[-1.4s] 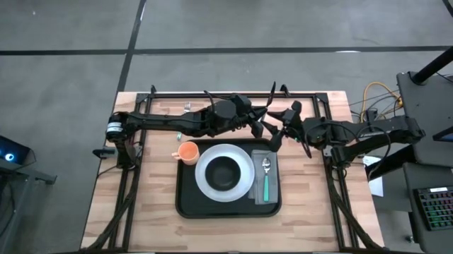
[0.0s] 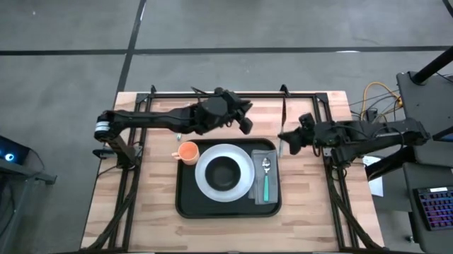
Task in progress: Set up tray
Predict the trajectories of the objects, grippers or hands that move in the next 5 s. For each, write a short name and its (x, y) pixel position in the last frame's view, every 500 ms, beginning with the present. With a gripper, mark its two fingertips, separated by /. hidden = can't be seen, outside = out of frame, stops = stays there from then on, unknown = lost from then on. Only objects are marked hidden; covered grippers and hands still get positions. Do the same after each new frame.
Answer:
knife with teal handle: (282, 128) (276, 140) (270, 152) (269, 156) (267, 153) (263, 150) (262, 143) (259, 139) (256, 134) (252, 127) (249, 124)
robot's left gripper: (249, 101)/(251, 102) (226, 91)/(230, 95) (222, 113)/(224, 117) (235, 134)/(236, 136) (253, 151)/(254, 152) (256, 151)/(257, 153) (255, 158)/(257, 160) (255, 161)/(256, 162) (255, 161)/(255, 162) (250, 145)/(251, 145) (244, 142)/(244, 142)
robot's right gripper: (278, 135)/(278, 135) (265, 158)/(265, 158) (254, 170)/(254, 170) (265, 159)/(265, 159) (262, 159)/(262, 159) (257, 159)/(257, 159) (256, 148)/(256, 148) (252, 145)/(252, 145) (252, 144)/(252, 143) (256, 140)/(260, 138) (256, 130)/(260, 127)

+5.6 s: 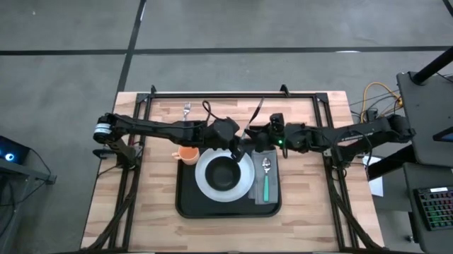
knife with teal handle: (250, 124) (251, 127) (251, 127) (265, 135) (265, 174) (261, 181) (263, 176) stops
robot's left gripper: (242, 140)/(243, 140) (243, 142)/(244, 143) (243, 142)/(244, 143) (238, 138)/(243, 146) (234, 128)/(240, 137) stops
robot's right gripper: (245, 130)/(249, 128) (245, 127)/(247, 126) (246, 127)/(246, 127) (259, 139)/(259, 139) (261, 174)/(261, 173) (258, 184)/(258, 184) (260, 179)/(260, 179) (258, 177)/(258, 177) (259, 176)/(261, 176) (256, 178)/(257, 178) (256, 179)/(259, 179)

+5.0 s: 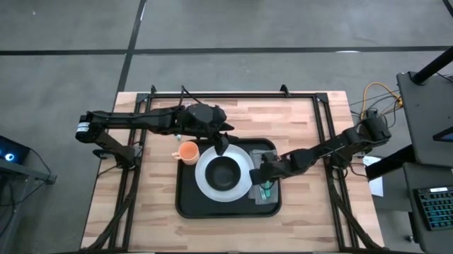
robot's left gripper: (233, 129)/(238, 138) (229, 130)/(232, 139) (228, 130)/(232, 139) (229, 131)/(232, 141) (229, 131)/(232, 141) (229, 131)/(232, 141) (229, 133)/(232, 142) (228, 134)/(231, 143) stops

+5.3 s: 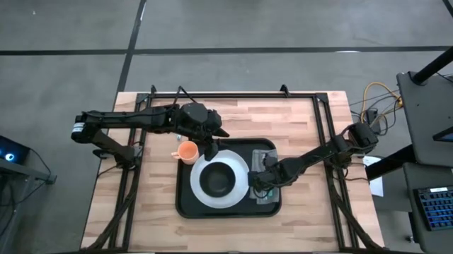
fork with teal handle: (183, 121) (183, 121) (183, 121) (183, 121) (183, 121) (183, 121) (184, 118) (193, 111) (211, 101) (225, 101) (233, 115)
robot's left gripper: (228, 137)/(230, 147) (224, 126)/(229, 134) (183, 113)/(193, 117) (178, 109)/(187, 111) (180, 115)/(188, 118) (180, 116)/(188, 117) (183, 117)/(183, 117) (190, 97)/(190, 97) (211, 88)/(211, 88) (232, 104)/(232, 104) (238, 121)/(238, 121)
robot's right gripper: (260, 181)/(264, 181) (263, 172)/(266, 172) (264, 153)/(270, 150) (256, 147)/(262, 142) (253, 145)/(258, 140) (251, 145)/(257, 140) (250, 147)/(256, 142) (251, 142)/(257, 137) (244, 134)/(251, 129) (239, 135)/(246, 128) (248, 135)/(253, 127)

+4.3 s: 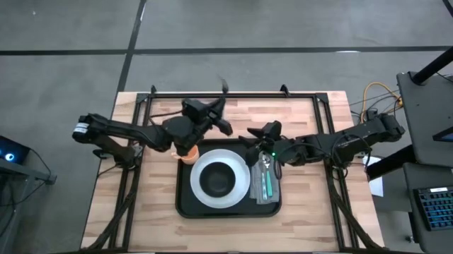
fork with teal handle: (222, 95) (230, 110) (238, 124) (239, 128) (239, 129) (240, 134) (250, 151) (259, 167) (258, 172) (257, 177) (258, 178)
robot's left gripper: (223, 97)/(223, 97) (238, 115)/(238, 115) (239, 124)/(239, 124) (241, 126)/(241, 126) (242, 127)/(242, 127) (242, 126)/(242, 126) (232, 119)/(236, 124) (212, 104)/(217, 109) stops
robot's right gripper: (240, 136)/(246, 129) (243, 135)/(249, 127) (249, 131)/(254, 124) (244, 127)/(248, 121) (243, 123)/(245, 120) (243, 121)/(243, 121) (257, 126)/(257, 126) (253, 160)/(253, 160) (258, 168)/(258, 168) (253, 169)/(253, 169) (251, 162)/(251, 162)

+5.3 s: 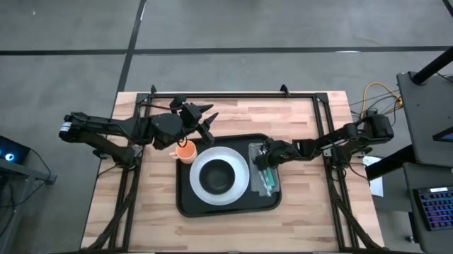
robot's left gripper: (213, 106)/(217, 111) (217, 111)/(221, 117) (218, 113)/(222, 120) (215, 108)/(219, 114) (208, 104)/(213, 110) (205, 102)/(209, 108) (204, 102)/(209, 108) (204, 103)/(208, 109) (206, 106)/(210, 113) stops
robot's right gripper: (254, 163)/(254, 163) (253, 163)/(254, 163) (252, 162)/(253, 162) (253, 164)/(257, 161) (252, 175)/(258, 171) (253, 177)/(259, 173) (254, 180)/(257, 178) (255, 181)/(256, 181) (255, 179)/(255, 179) (255, 175)/(255, 175) (255, 167)/(255, 167)

